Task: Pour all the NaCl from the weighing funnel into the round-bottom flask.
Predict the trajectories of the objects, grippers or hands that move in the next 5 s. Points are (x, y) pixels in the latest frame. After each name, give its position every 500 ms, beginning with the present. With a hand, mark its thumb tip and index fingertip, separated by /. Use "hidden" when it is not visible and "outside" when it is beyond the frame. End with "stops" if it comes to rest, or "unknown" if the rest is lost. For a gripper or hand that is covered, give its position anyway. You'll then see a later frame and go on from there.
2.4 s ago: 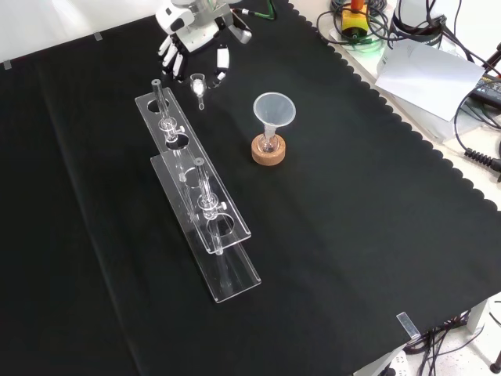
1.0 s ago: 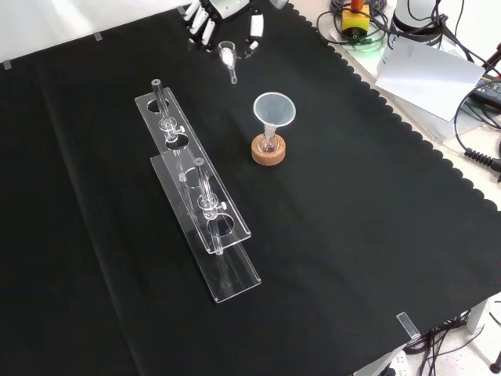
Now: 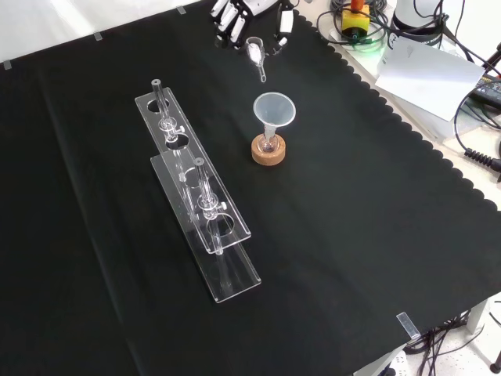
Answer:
glass weighing funnel: (256, 56) (261, 63) (261, 66) (261, 67) stops
five-fingered robot hand: (275, 52)/(237, 48) (279, 59)/(242, 58) (279, 62)/(241, 61) (279, 63)/(241, 62) (278, 63)/(241, 62) (278, 62)/(241, 62) (277, 63)/(241, 63) (277, 63)/(241, 64) stops

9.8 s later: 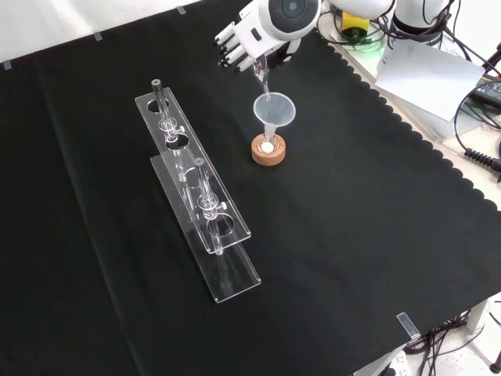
glass weighing funnel: (261, 71) (259, 60) (260, 65) (261, 69) (261, 71) stops
five-fingered robot hand: (277, 64)/(240, 70) (277, 52)/(237, 54) (277, 56)/(238, 60) (278, 61)/(239, 66) (278, 63)/(240, 70) (278, 63)/(240, 70) (279, 63)/(240, 70) (279, 63)/(241, 71) stops

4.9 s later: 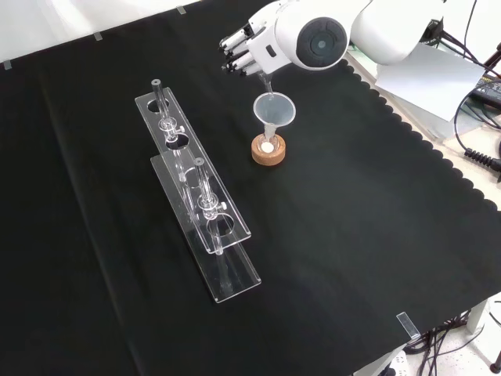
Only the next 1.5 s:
glass weighing funnel: (265, 74) (262, 71) (258, 67) (253, 63)
five-fingered robot hand: (283, 63)/(244, 74) (280, 62)/(242, 70) (276, 60)/(237, 63) (272, 56)/(231, 59)

